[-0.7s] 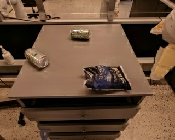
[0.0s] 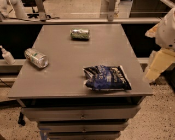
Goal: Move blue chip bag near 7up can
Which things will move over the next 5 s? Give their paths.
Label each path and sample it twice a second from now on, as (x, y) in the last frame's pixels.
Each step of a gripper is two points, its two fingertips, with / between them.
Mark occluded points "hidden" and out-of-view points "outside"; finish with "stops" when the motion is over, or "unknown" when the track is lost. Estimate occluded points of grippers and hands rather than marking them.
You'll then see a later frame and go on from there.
blue chip bag: (107, 78) (107, 78) (107, 78) (105, 77) (99, 73) (93, 69) (82, 64) (71, 61) (67, 62) (66, 65) (66, 65)
robot gripper with yellow fingers: (146, 81)/(146, 34) (127, 89)/(131, 45) (114, 93)/(119, 55) (104, 92)/(109, 63) (97, 84)/(101, 64) (90, 75)/(93, 66) (79, 69)/(81, 63) (68, 66)/(70, 60) (64, 67)/(66, 61) (62, 70)/(65, 64) (62, 70)/(65, 64)

